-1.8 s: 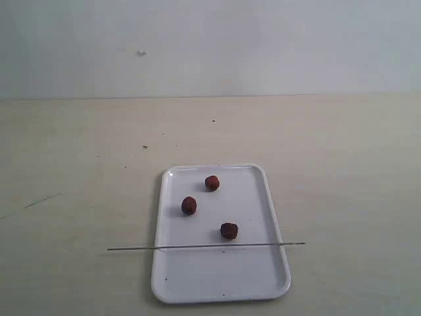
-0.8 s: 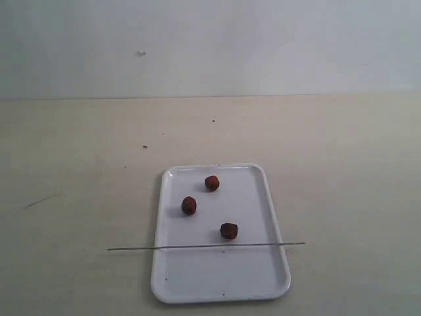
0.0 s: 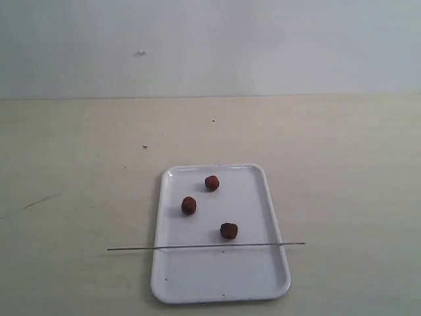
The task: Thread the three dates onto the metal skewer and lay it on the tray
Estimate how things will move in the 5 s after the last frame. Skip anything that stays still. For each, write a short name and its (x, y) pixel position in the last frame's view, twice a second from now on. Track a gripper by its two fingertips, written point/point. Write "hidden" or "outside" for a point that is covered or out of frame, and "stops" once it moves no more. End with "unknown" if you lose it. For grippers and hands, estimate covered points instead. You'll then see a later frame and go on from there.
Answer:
robot's left gripper: outside outside outside outside (22, 24)/(23, 25) (106, 140)/(106, 141) (164, 189)/(163, 202) (158, 197)/(154, 219) (151, 219)/(145, 240) (148, 241)/(141, 262) (144, 243)/(137, 263)

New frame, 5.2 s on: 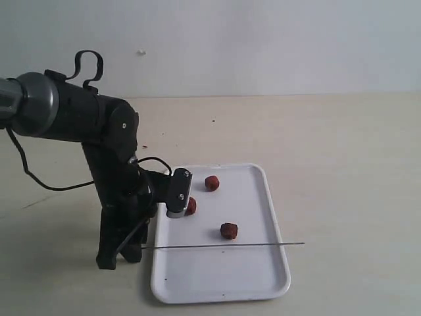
thin metal skewer: (207, 246) (208, 246) (210, 251) (213, 259) (210, 192) (168, 177) (161, 184) (148, 168) (129, 153) (117, 145) (115, 138)
robot's left gripper: (145, 242)/(137, 262) (154, 245)/(149, 266) (151, 258)/(150, 262) (146, 263)/(146, 265) (143, 216)/(143, 218) (101, 227)/(101, 228) (118, 227)/(118, 228) (115, 229)/(115, 230) (90, 210)/(91, 211) (88, 201)/(89, 201) (91, 193)/(92, 194)
robot's right gripper: outside outside outside outside outside outside outside outside outside (302, 150)/(302, 150) (251, 188)/(254, 188)

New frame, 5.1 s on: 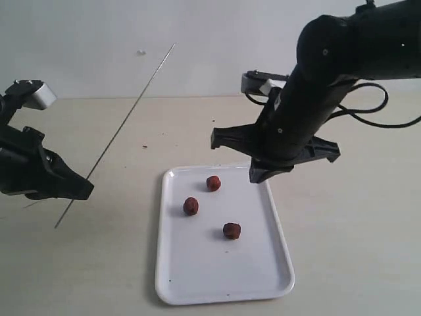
thin metal skewer: (115, 136) (114, 134) (114, 133) (115, 131) (115, 131) (115, 131) (115, 131) (115, 131) (116, 148) (121, 216) (143, 249)
dark red date: (232, 231) (232, 231) (232, 231) (232, 231) (232, 231) (234, 232) (235, 231) (233, 228) (249, 230) (311, 186) (310, 168)
robot's left gripper: (91, 193)/(92, 193) (92, 191)/(93, 192) (93, 190)/(94, 191) (94, 189)/(95, 190) (94, 189)/(95, 189) (94, 189)/(95, 189) (94, 189)/(95, 189) (94, 189)/(95, 189) (97, 202)/(98, 203) (77, 258)/(78, 259) (86, 295)/(86, 296)
robot's right gripper: (252, 180)/(255, 180) (240, 203)/(255, 206) (217, 217)/(246, 226) (220, 216)/(252, 225) (219, 224)/(250, 233) (221, 232)/(251, 238) (227, 234)/(248, 237) (224, 225)/(241, 229) (239, 221)/(256, 227) (317, 180)/(332, 191) (304, 165)/(318, 177)

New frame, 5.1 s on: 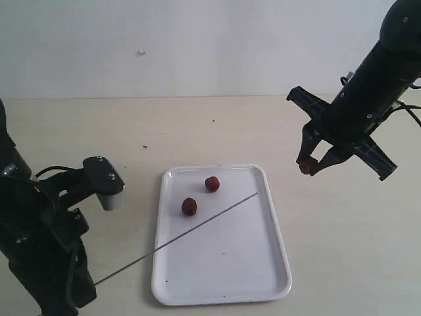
thin metal skewer: (149, 254) (173, 246) (198, 238) (207, 236) (213, 232) (219, 226) (226, 219) (250, 200) (263, 191) (265, 189) (264, 187)
robot's left gripper: (91, 297)/(91, 299) (110, 284)/(111, 286) (156, 278)/(156, 280) (159, 282)/(160, 283) (166, 274)/(167, 275) (168, 273)/(169, 275) (184, 256)/(185, 257) (216, 230)/(217, 231) (236, 211)/(237, 212) stops

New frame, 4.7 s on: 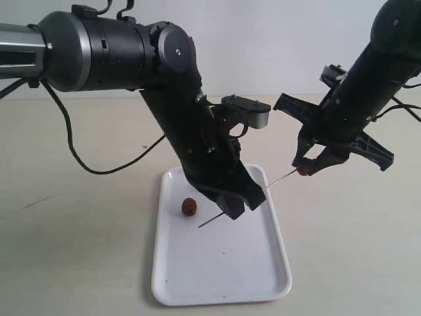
thin metal skewer: (265, 188) (265, 185) (268, 178) (254, 132) (168, 79) (104, 91) (70, 130) (69, 137) (84, 123) (87, 119) (87, 117)
dark red date: (305, 167) (302, 163) (301, 159) (277, 116) (186, 64) (125, 75) (93, 113) (92, 121) (106, 106) (108, 102) (109, 100)
robot's left gripper: (238, 213)/(239, 214) (238, 212)/(239, 213) (242, 204)/(243, 205) (230, 177)/(231, 178) (142, 114)/(144, 115) (58, 144)/(59, 145) (42, 164)/(43, 164) (40, 173)/(41, 174) (55, 162)/(56, 162) (58, 157)/(59, 158) (59, 156)/(60, 157)
robot's right gripper: (294, 164)/(309, 174) (288, 161)/(305, 172) (278, 137)/(308, 159) (320, 81)/(357, 98) (369, 39)/(413, 47) (309, 84)/(346, 93) (258, 144)/(288, 147) (220, 158)/(247, 155) (206, 181)/(235, 176) (203, 189)/(231, 183) (198, 187)/(226, 183)

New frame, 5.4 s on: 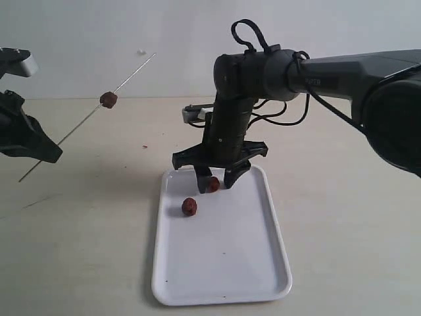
thin metal skewer: (87, 117) (88, 117) (88, 117) (89, 115) (91, 116) (101, 132) (105, 176) (116, 210) (168, 222) (179, 220) (187, 218)
dark red date: (109, 100) (109, 100) (109, 99) (109, 98) (112, 98) (124, 113) (134, 155) (150, 186) (201, 196) (210, 196) (217, 196)
dark red date: (212, 184) (212, 184) (212, 184) (212, 188) (214, 184) (233, 142) (261, 109) (282, 95) (290, 133) (285, 136) (281, 138)
robot's left gripper: (59, 156)/(60, 157) (59, 156)/(60, 157) (59, 156)/(60, 156) (59, 156)/(60, 156) (62, 155)/(63, 155) (82, 166)/(83, 167) (67, 218)/(68, 219) (76, 253)/(77, 254) (126, 271)/(127, 272) (135, 281)/(136, 283) (148, 262)/(149, 264)
robot's right gripper: (201, 192)/(227, 188) (204, 191)/(224, 188) (203, 191)/(220, 189) (203, 191)/(219, 189) (202, 200)/(219, 199) (229, 144)/(248, 147) (251, 111)/(270, 116) (272, 100)/(292, 104) (279, 137)/(299, 142) (269, 140)/(289, 147) (269, 140)/(290, 146)

